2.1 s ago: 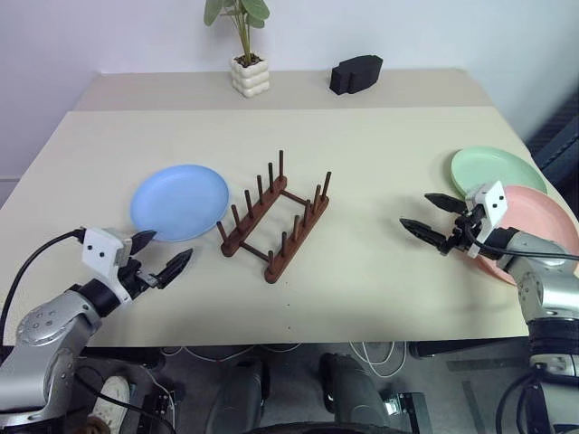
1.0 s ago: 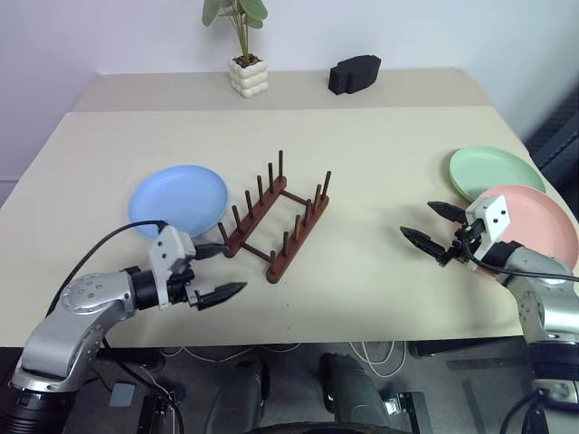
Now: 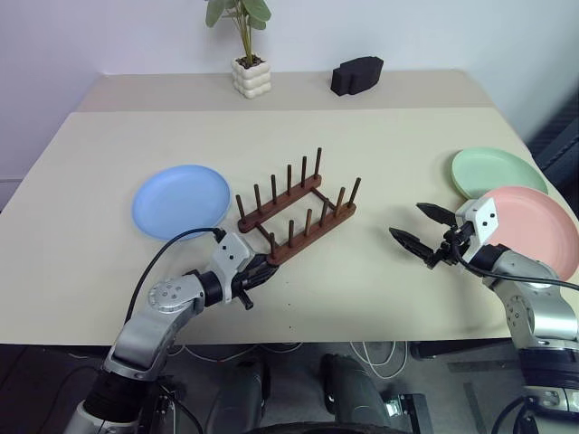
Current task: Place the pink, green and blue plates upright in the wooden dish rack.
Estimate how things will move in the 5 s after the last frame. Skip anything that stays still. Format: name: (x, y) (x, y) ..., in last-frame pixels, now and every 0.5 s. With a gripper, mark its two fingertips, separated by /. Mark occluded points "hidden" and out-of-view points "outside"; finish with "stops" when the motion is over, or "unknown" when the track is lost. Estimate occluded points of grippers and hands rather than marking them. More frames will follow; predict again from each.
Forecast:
wooden dish rack: (298, 212) (311, 218) (341, 217) (349, 217) (347, 217) (346, 212) (344, 206) (343, 199) stops
left gripper: (274, 258)/(280, 266) (273, 256)/(280, 269) (292, 243)/(297, 259) (298, 241)/(301, 257) (286, 250)/(289, 269) (293, 256)/(295, 260) (302, 243)/(304, 246) (298, 231)/(300, 234) (281, 237)/(283, 240) (216, 280)/(218, 284) (233, 270)/(235, 273)
right gripper: (389, 228)/(416, 204) (388, 242)/(413, 216) (411, 263)/(438, 239) (415, 268)/(443, 243) (416, 256)/(429, 242) (396, 249)/(399, 245) (373, 240)/(375, 237) (369, 233)/(372, 230) (379, 237)/(386, 229) (431, 241)/(463, 215) (448, 242)/(470, 224)

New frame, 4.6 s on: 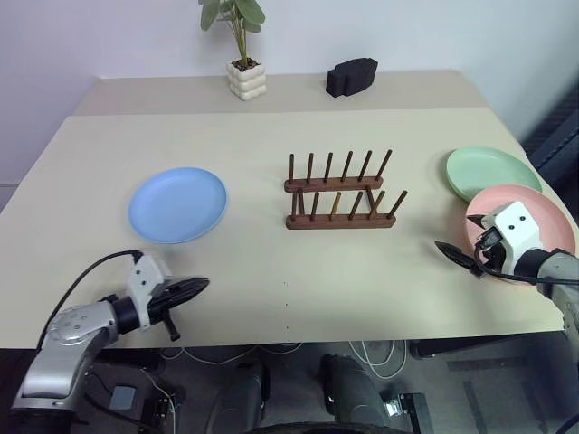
pink plate: (523, 235) (519, 231) (515, 226) (517, 98) (448, 80) (411, 104) (405, 125) (404, 142) (404, 160) stops
green plate: (498, 180) (503, 178) (508, 175) (498, 180) (498, 180) (498, 180) (498, 180) (498, 180) (498, 180) (498, 180) (504, 168)
left gripper: (208, 279)/(210, 282) (239, 268)/(241, 271) (270, 256)/(271, 259) (276, 238)/(278, 241) (273, 234)/(275, 237) (268, 234)/(270, 237) (263, 235)/(265, 239) (268, 237)/(270, 240) (270, 236)/(272, 239) (275, 240)/(276, 243) (279, 246)/(280, 250)
right gripper: (434, 241)/(466, 216) (451, 242)/(471, 226) (469, 242)/(476, 237) (468, 143)/(479, 136) (430, 105)/(441, 100) (418, 102)/(424, 101) (414, 119)/(420, 118) (410, 128)/(419, 128) (450, 104)/(466, 106) (458, 155)/(484, 145) (459, 192)/(476, 183)

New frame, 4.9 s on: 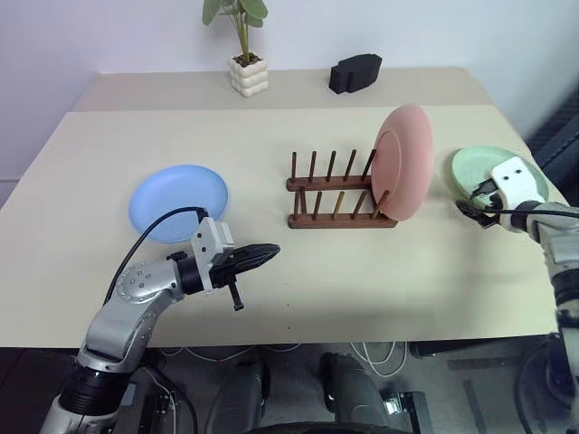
green plate: (499, 180) (522, 122) (545, 63) (442, 31) (360, 80) (355, 125) (353, 126) (356, 148) (356, 156) (356, 161) (356, 163)
left gripper: (279, 246)/(280, 250) (278, 247)/(280, 250) (278, 248)/(280, 251) (275, 234)/(277, 236) (274, 230)/(275, 233) (274, 231)/(276, 235) (275, 231)/(277, 234) (275, 231)/(277, 235) (272, 233)/(276, 238) (268, 234)/(274, 242) (217, 226)/(245, 250)
right gripper: (455, 203)/(473, 193) (474, 151)/(487, 143) (492, 100)/(501, 93) (410, 51)/(427, 43) (353, 99)/(370, 94) (352, 129)/(360, 128) (349, 124)/(361, 125) (346, 132)/(373, 134) (347, 129)/(382, 122) (353, 125)/(386, 107) (351, 119)/(385, 85)

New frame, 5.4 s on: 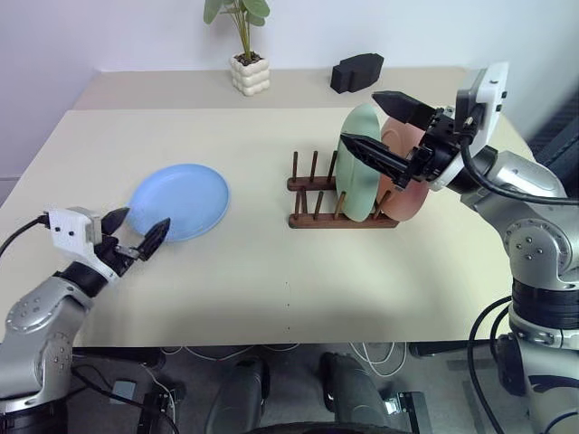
blue plate: (179, 203) (179, 203) (178, 200) (201, 120) (248, 86) (269, 88) (259, 93) (261, 65) (254, 60) (292, 89) (308, 108)
left gripper: (129, 209)/(170, 218) (116, 215)/(136, 207) (127, 206)/(136, 201) (142, 112)/(148, 109) (184, 62)/(190, 60) (203, 56)/(210, 55) (185, 49)/(205, 46) (24, 9)/(72, 0) (123, 162)/(166, 171) (190, 193)/(223, 220) (194, 193)/(227, 220)
right gripper: (340, 135)/(372, 94) (333, 146)/(364, 105) (331, 185)/(355, 137) (299, 193)/(319, 138) (261, 191)/(267, 135) (264, 178)/(266, 139) (264, 165)/(261, 154) (262, 139)/(261, 129) (247, 97)/(262, 89) (283, 99)/(291, 99) (299, 111)/(306, 111)

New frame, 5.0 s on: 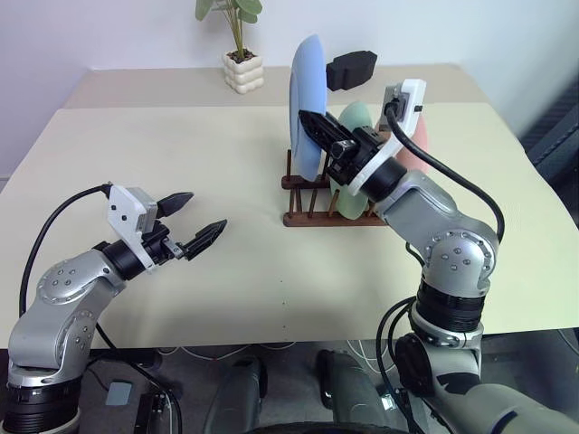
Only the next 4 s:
green plate: (354, 161) (357, 161) (359, 161) (369, 162) (374, 163) (373, 163) (374, 163) (366, 162) (356, 161)
blue plate: (308, 108) (310, 127) (307, 155) (307, 161) stops
left gripper: (194, 193)/(227, 220) (195, 191)/(229, 218) (197, 192)/(230, 219) (200, 193)/(232, 221) (204, 195)/(236, 223) (213, 197)/(243, 226) (221, 198)/(249, 229) stops
right gripper: (299, 111)/(306, 111) (301, 125)/(308, 125) (288, 131)/(315, 132) (297, 110)/(334, 96) (356, 113)/(383, 93) (415, 180)/(418, 175) (402, 195)/(404, 190) (387, 192)/(390, 187) (377, 191)/(380, 186)

